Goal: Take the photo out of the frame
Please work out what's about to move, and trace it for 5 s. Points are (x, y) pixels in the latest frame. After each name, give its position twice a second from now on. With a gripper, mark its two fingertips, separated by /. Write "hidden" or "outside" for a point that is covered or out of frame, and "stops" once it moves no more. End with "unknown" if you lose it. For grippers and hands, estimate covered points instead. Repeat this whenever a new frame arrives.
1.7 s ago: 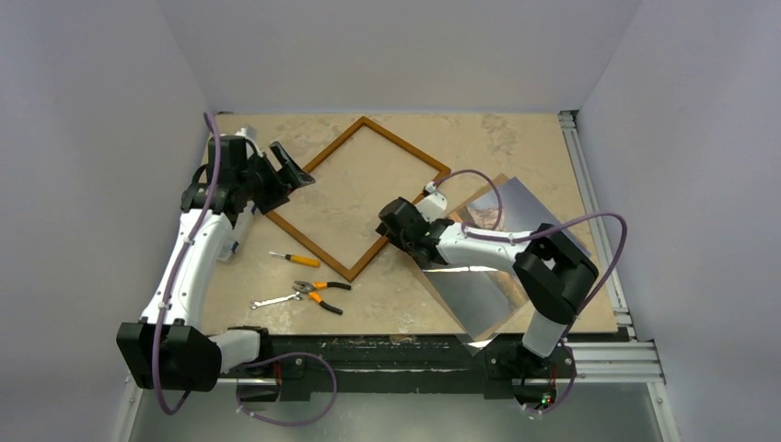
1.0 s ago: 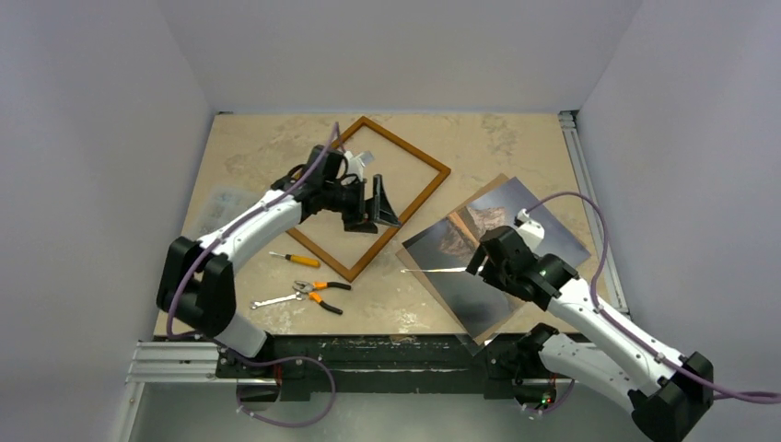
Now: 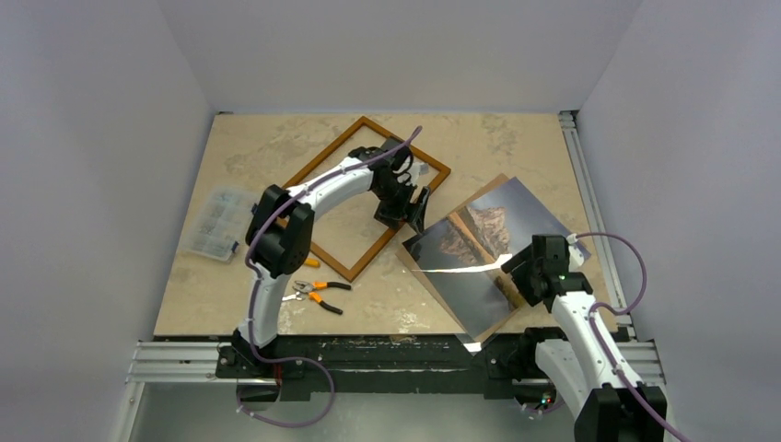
robot's left gripper: (400, 230)/(422, 234) (406, 239)/(428, 247) (405, 240)/(427, 249) (410, 244)/(424, 248) (413, 239)/(423, 242) (403, 239)/(421, 244) (407, 242)/(418, 246) (406, 245)/(416, 247) (409, 246)/(414, 248) (411, 247)/(412, 247) (407, 243)/(407, 243)

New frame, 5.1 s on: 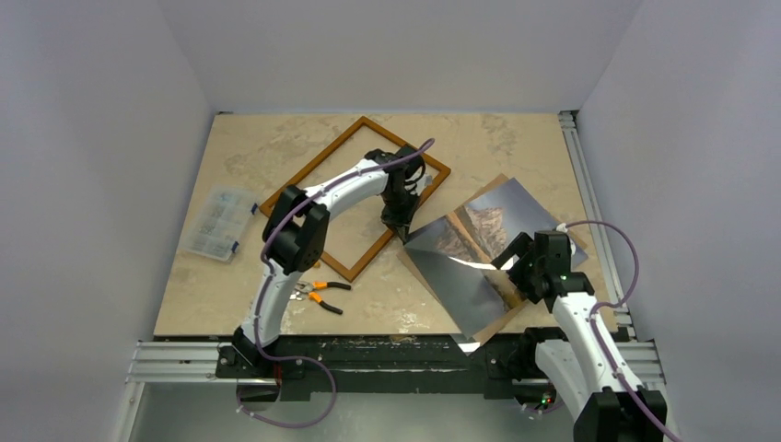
robot's left gripper: (406, 240)/(406, 240) (403, 233)/(403, 233) (386, 240)/(408, 245) (380, 229)/(399, 224) (392, 234)/(409, 226) (392, 244)/(408, 235) (399, 239)/(408, 234) (405, 240)/(411, 237) (410, 242)/(414, 241) (416, 239)/(419, 238) (418, 237)/(418, 237)

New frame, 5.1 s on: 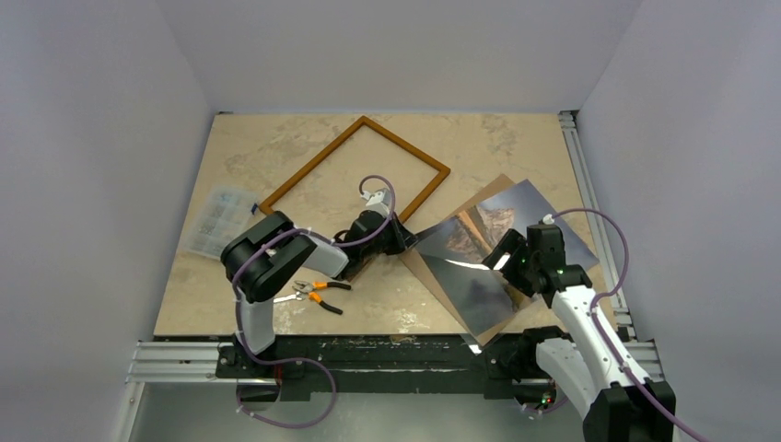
mountain landscape photo: (504, 252) (494, 242) (472, 234) (450, 227) (440, 226) (439, 227) (439, 227) (439, 225) (428, 209) (419, 183) (421, 151)
robot's left gripper: (416, 238)/(416, 238) (415, 217)/(415, 217) (411, 202)/(411, 202) (399, 187)/(399, 187) (371, 199)/(380, 197) (349, 226)/(371, 212) (377, 216)/(383, 207) (380, 208)/(380, 208) (380, 172)/(380, 172) (373, 136)/(373, 136) (354, 94)/(354, 94)
robot's right gripper: (484, 261)/(507, 278) (475, 258)/(501, 272) (480, 243)/(506, 260) (479, 244)/(505, 261) (479, 244)/(505, 261) (479, 245)/(505, 261) (480, 247)/(506, 264) (481, 249)/(507, 266) stops

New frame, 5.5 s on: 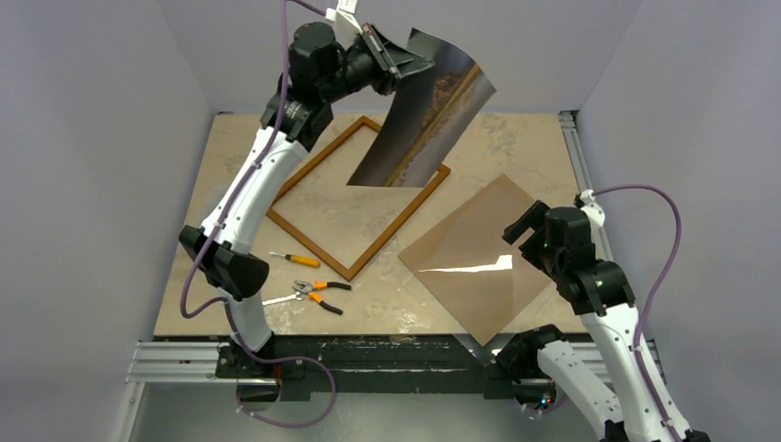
mountain landscape photo: (423, 116) (479, 176) (460, 226) (453, 258) (457, 270) (462, 274) (483, 270) (487, 265) stops
robot's left gripper: (432, 60)/(432, 60) (429, 109)/(429, 109) (395, 204)/(395, 204) (386, 236)/(388, 234) (388, 269)/(388, 269) (392, 287)/(392, 287) (417, 278)/(417, 278) (417, 271)/(417, 271) (411, 281)/(421, 270) (391, 305)/(407, 293) (412, 296)/(421, 285)
robot's right gripper: (508, 230)/(534, 251) (524, 232)/(549, 256) (517, 245)/(543, 267) (508, 251)/(534, 272) (503, 255)/(529, 275) (512, 253)/(539, 279) (516, 253)/(541, 279) (516, 252)/(541, 277) (514, 251)/(539, 275) stops

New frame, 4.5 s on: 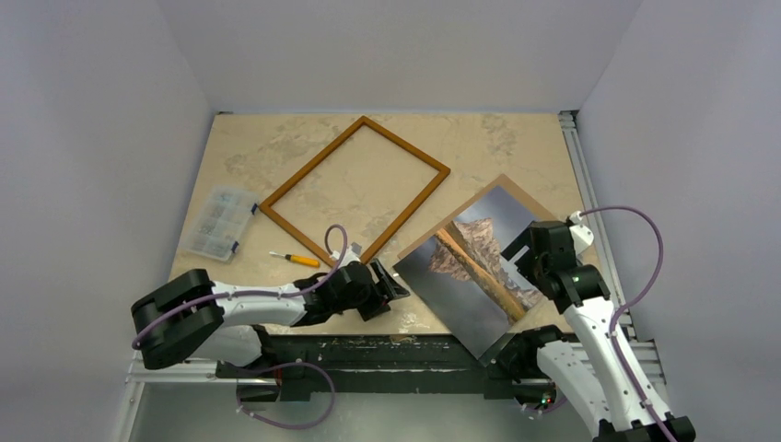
robot's left gripper: (390, 306)/(406, 293) (412, 296)/(421, 285) (412, 286)/(414, 284) (407, 275)/(407, 275) (409, 273)/(411, 270) (413, 277)/(419, 266) (415, 280)/(422, 269) (415, 278)/(423, 267) (391, 281)/(403, 272) (357, 222)/(373, 225) (245, 172)/(271, 191)
robot's right gripper: (509, 251)/(534, 273) (510, 253)/(535, 275) (510, 253)/(535, 275) (513, 254)/(540, 279) (533, 261)/(552, 292) (539, 261)/(555, 293) (538, 246)/(557, 275) (537, 246)/(557, 273) (525, 232)/(552, 257) (459, 235)/(493, 246) (511, 200)/(537, 205)

